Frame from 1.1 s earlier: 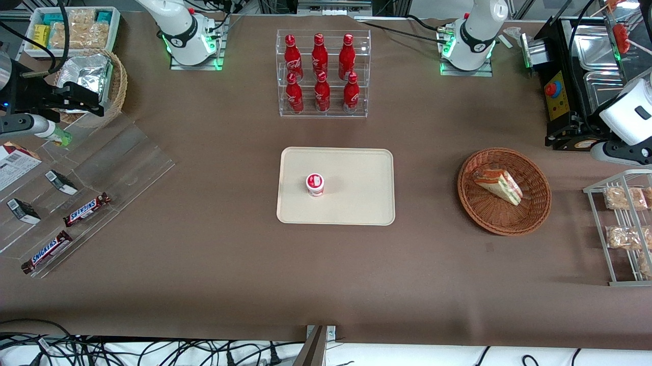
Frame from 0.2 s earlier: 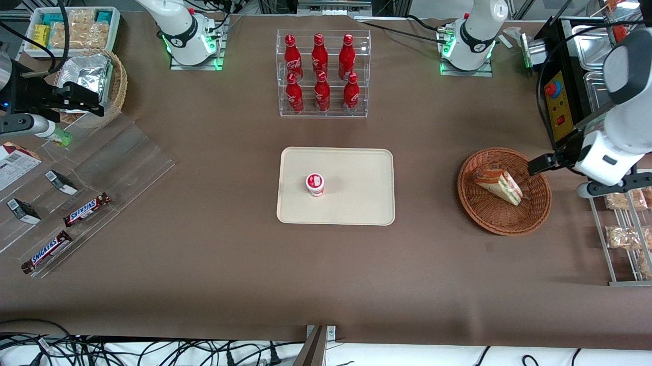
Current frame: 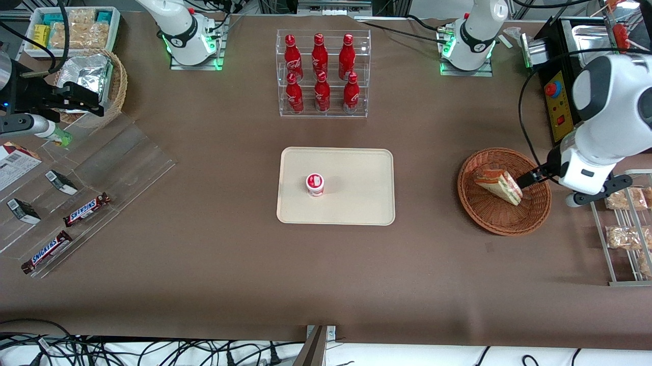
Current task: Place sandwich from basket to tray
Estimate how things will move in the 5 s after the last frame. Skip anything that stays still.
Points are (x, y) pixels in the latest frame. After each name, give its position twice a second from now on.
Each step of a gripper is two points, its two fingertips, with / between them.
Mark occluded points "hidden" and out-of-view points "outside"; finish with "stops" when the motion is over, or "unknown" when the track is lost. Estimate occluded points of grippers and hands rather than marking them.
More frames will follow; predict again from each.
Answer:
wrapped triangular sandwich: (499, 186) (499, 186) (499, 186) (499, 186) (499, 186) (505, 185) (523, 178) (486, 171) (439, 174) (385, 182) (374, 182)
gripper: (521, 184)/(552, 172) (515, 193)/(537, 175) (505, 192)/(522, 173) (496, 194)/(511, 174) (497, 192)/(506, 179) (501, 189)/(505, 184) (527, 179)/(531, 175) (507, 167)/(513, 167) (432, 162)/(438, 164) (380, 173)/(385, 174) (370, 175)/(376, 175)

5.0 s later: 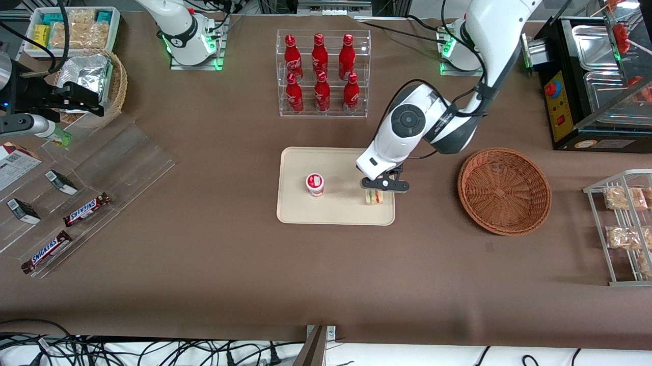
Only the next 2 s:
gripper: (370, 175)/(376, 175) (367, 176)/(372, 177) (361, 178)/(379, 180) (373, 189)/(405, 187) (433, 180)/(467, 169)

